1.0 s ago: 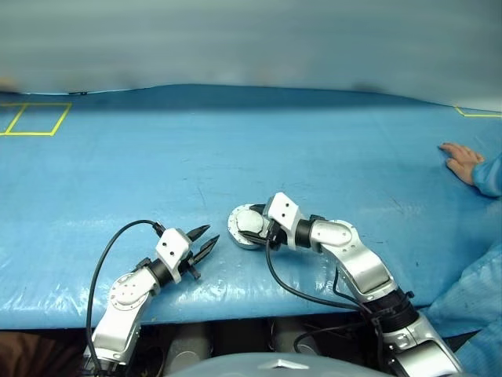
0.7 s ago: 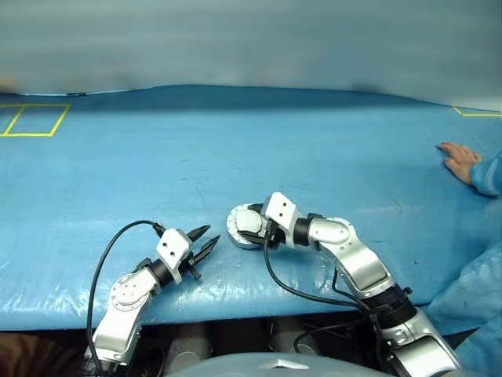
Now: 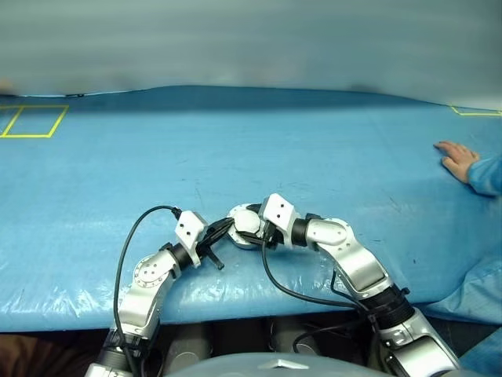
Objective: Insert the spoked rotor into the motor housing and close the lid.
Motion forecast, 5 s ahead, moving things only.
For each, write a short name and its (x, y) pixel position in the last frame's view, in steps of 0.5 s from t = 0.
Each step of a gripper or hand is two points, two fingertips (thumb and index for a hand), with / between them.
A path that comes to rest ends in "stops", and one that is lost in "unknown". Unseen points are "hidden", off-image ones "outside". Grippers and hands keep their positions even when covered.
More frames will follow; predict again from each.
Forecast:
round silver motor housing with lid: (247, 226) (249, 227) (253, 227) (256, 227) (256, 228) (257, 226) (260, 212) (260, 181) (246, 174) (227, 190) (226, 196)
left gripper: (232, 218)/(235, 220) (234, 217)/(236, 219) (237, 219)/(239, 221) (240, 218)/(242, 220) (241, 219)/(243, 221) (240, 217)/(243, 220) (234, 209)/(235, 212) (225, 194)/(225, 199) (239, 186)/(240, 194) (236, 176)/(234, 190) (229, 179)/(228, 193)
right gripper: (235, 232)/(246, 207) (237, 230)/(248, 207) (243, 225)/(260, 201) (280, 218)/(277, 210) (272, 225)/(270, 220) (273, 225)/(270, 220) (277, 213)/(274, 206) (279, 186)/(278, 178) (267, 178)/(265, 170) (250, 193)/(247, 183) (254, 189)/(250, 178)
human hand: (442, 159)/(434, 145) (444, 163)/(437, 148) (453, 169)/(447, 152) outside outside outside outside outside outside outside outside

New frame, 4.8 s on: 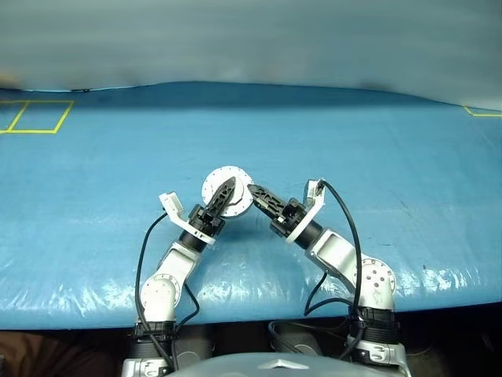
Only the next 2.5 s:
round silver motor housing with lid: (227, 192) (223, 202) (182, 174) (165, 174) stops
left gripper: (235, 177)/(234, 191) (220, 183)/(220, 196) (175, 156)/(176, 167) (142, 164)/(153, 177) (138, 155)/(172, 157) (205, 190)/(231, 209)
right gripper: (251, 194)/(247, 185) (258, 182)/(254, 167) (264, 178)/(261, 166) (264, 179)/(260, 168) (274, 178)/(293, 169) (284, 200)/(306, 187)

